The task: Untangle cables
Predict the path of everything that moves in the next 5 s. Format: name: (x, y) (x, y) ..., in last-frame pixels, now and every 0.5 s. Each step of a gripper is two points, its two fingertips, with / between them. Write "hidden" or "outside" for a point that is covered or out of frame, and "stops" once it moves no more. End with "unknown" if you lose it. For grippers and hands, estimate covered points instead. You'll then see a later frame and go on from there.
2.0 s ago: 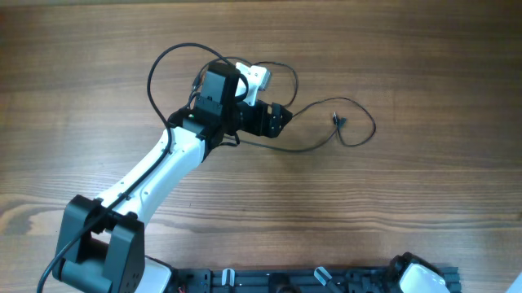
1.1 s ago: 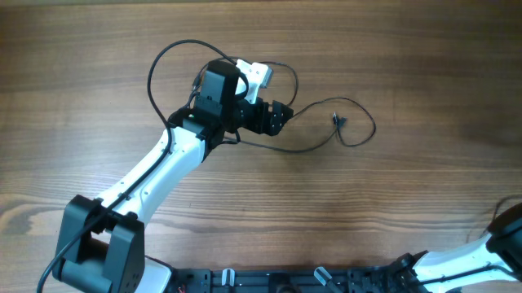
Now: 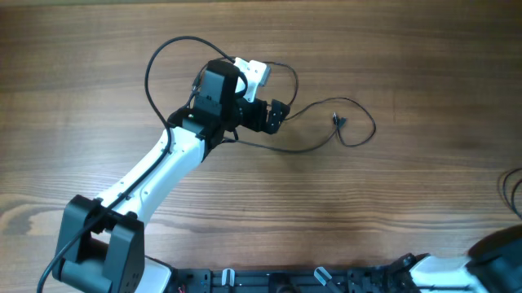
thin black cable: (295, 101) (295, 101) (295, 101) (295, 101) (295, 101) (290, 104) (290, 104) (288, 104) (285, 104) (309, 100) (373, 89)
robot's left gripper: (257, 98)/(289, 111) (180, 92)/(224, 93) (165, 101)/(206, 92) (195, 102)/(233, 110) (198, 104)/(235, 112) (203, 106)/(239, 115) (205, 101)/(241, 110) (204, 101)/(240, 110) (204, 103)/(240, 112) (204, 106)/(240, 114) (203, 117)/(238, 125)
robot's right gripper: outside (397, 69)/(440, 82) (327, 98)/(361, 85) (330, 95)/(361, 83) (330, 100)/(348, 93) (349, 54)/(355, 51) (328, 92)/(361, 80) (322, 103)/(343, 95) (328, 117)/(345, 110) (346, 66)/(346, 66) (465, 36)/(466, 36)

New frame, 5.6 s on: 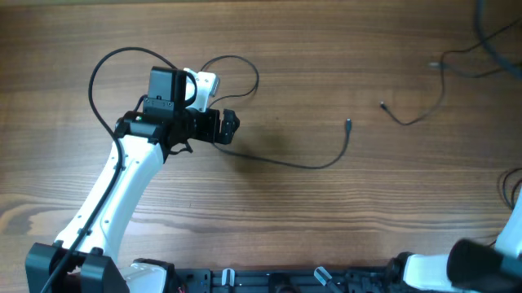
thick black cable: (261, 118) (261, 118) (261, 118) (261, 118) (261, 118) (261, 118) (264, 119) (272, 124) (276, 126) (276, 126) (265, 106)
thin black cable: (450, 77) (468, 95) (485, 114) (496, 126) stops
robot's left gripper: (203, 117)/(238, 124) (209, 111)/(244, 120) (211, 111)/(245, 120) (211, 109)/(245, 118) (206, 109)/(242, 117) (181, 104)/(220, 106) (220, 118)/(241, 121) (257, 117)/(276, 123) (244, 105)/(262, 108) (254, 116)/(254, 116) (245, 44)/(245, 44)
robot's right gripper: outside outside outside outside outside (378, 50)/(418, 54) (383, 58)/(424, 64) (394, 59)/(437, 67) stops

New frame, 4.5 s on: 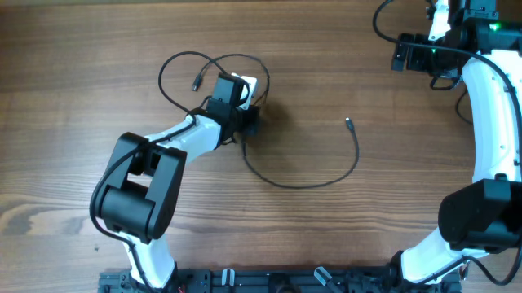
thick black cable: (276, 126) (265, 106) (271, 103) (277, 101) (281, 99) stops
robot's left gripper: (254, 116)/(254, 116) (245, 44)/(245, 44) (278, 45)/(278, 45) (265, 74)/(301, 85) (195, 48)/(237, 50) (138, 72)/(179, 61) (134, 78)/(174, 66) (134, 77)/(174, 65) (138, 77)/(178, 65) (138, 78)/(178, 65) (141, 80)/(180, 68)
robot's right gripper: (394, 58)/(437, 65) (394, 60)/(437, 68) (394, 57)/(437, 65) (394, 59)/(437, 67) (348, 69)/(386, 70) (263, 92)/(289, 75) (239, 99)/(259, 77) (235, 95)/(251, 70) (238, 61)/(259, 29) (241, 67)/(262, 38) (245, 83)/(260, 66)

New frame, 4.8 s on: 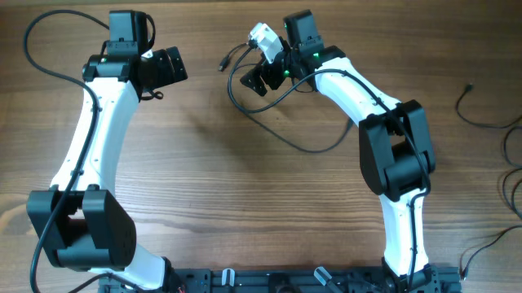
thick black cable: (281, 99) (285, 97) (306, 40) (469, 67) (493, 81) (501, 100) (495, 112) (502, 112) stops
robot's left gripper: (138, 80)/(178, 67) (145, 82)/(184, 70) (155, 86)/(195, 75) (187, 84)/(228, 80) (210, 93)/(250, 93) (224, 91)/(264, 94) (223, 93)/(264, 95) (225, 86)/(266, 90) (224, 89)/(265, 93) (222, 73)/(263, 77) (173, 63)/(217, 58)
robot's right gripper: (241, 81)/(261, 56) (256, 77)/(256, 77) outside outside outside outside (510, 61)/outside outside (507, 88)/outside (503, 31)/outside outside

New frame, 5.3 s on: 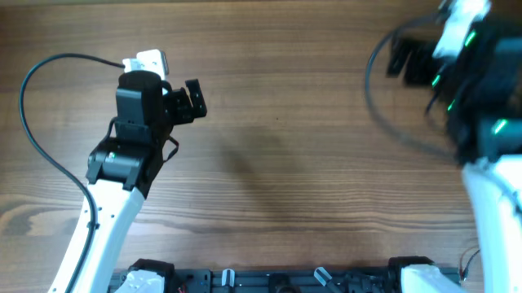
robot's left gripper: (152, 90)/(196, 83) (168, 135)/(209, 133) (166, 134)/(208, 135) (165, 139)/(206, 139) (165, 139)/(206, 139) (165, 139)/(206, 139) (165, 139)/(206, 139) (138, 125)/(184, 122) (111, 162)/(158, 153) (127, 162)/(168, 153) (136, 160)/(173, 151)
robot's right gripper: (393, 40)/(444, 43) (370, 106)/(414, 109) (343, 114)/(385, 112) (337, 124)/(377, 122) stops

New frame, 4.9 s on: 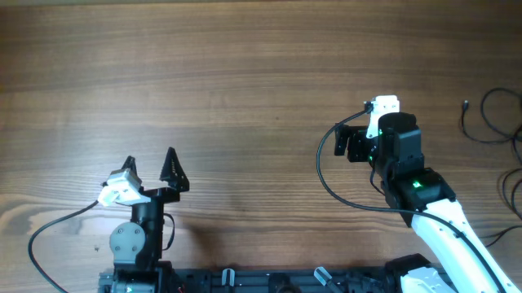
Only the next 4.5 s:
robot's right gripper: (337, 126)/(378, 124) (337, 126)/(378, 124) (337, 126)/(378, 124) (345, 121)/(387, 118) (368, 137)/(414, 134) (386, 142)/(433, 144) (379, 150)/(423, 148) stops

